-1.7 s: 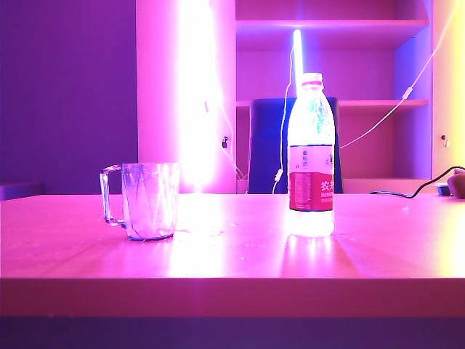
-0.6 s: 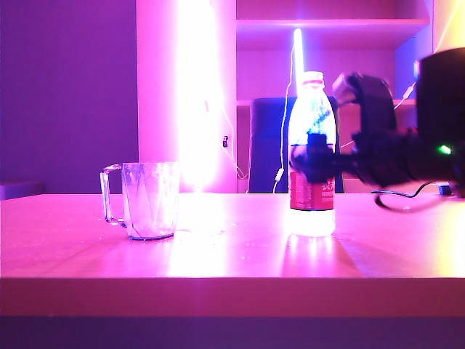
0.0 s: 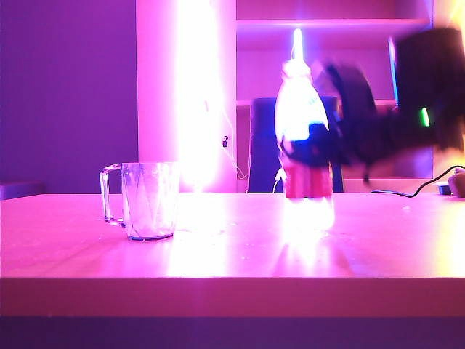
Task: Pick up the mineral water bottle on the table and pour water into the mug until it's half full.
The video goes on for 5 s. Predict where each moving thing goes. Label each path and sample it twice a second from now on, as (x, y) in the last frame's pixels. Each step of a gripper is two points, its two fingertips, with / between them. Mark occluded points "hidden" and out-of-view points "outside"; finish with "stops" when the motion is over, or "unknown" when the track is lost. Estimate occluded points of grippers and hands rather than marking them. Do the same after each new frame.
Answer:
clear plastic water bottle with red label: (304, 143) (264, 142) (236, 137) (244, 123) (246, 117) (244, 121) (260, 141) (277, 160) (287, 178) (287, 212) (285, 212)
robot's right gripper: (294, 154)/(308, 154) (250, 145)/(260, 132) (251, 151)/(252, 134) (258, 135)/(254, 115) (260, 130)/(254, 108) (253, 129)/(247, 107) (244, 139)/(245, 117) (262, 175)/(285, 169) (264, 192)/(306, 192) (262, 185)/(296, 187) (255, 127)/(299, 133)

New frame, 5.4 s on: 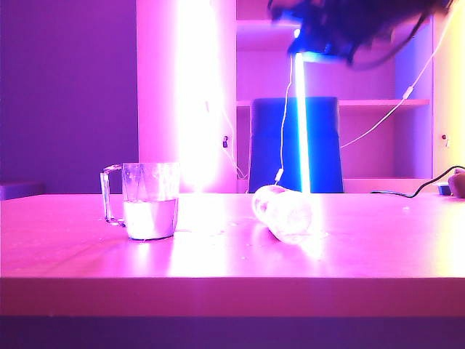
clear plastic water bottle with red label: (282, 212) (280, 212) (277, 212) (277, 212) (275, 207) (263, 183) (255, 136) (251, 93) (282, 147) (290, 157) (295, 147)
robot's right gripper: (296, 51)/(296, 51) (281, 60)/(310, 64) (252, 127)/(295, 130) (256, 181)/(300, 181) (251, 208)/(295, 211) (249, 193)/(277, 195) (240, 95)/(262, 101) (241, 78)/(263, 86) (278, 147)/(301, 149) (282, 166)/(305, 157) (285, 156)/(309, 149)

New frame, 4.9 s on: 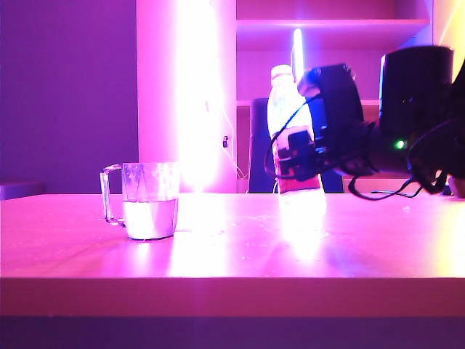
clear plastic water bottle with red label: (296, 145) (291, 157) (295, 156) (291, 156) stops
robot's right gripper: (286, 153)/(310, 146) (282, 168)/(306, 162) (272, 179)/(315, 169) (284, 198)/(329, 186) (329, 103)/(331, 103) outside outside outside outside outside outside

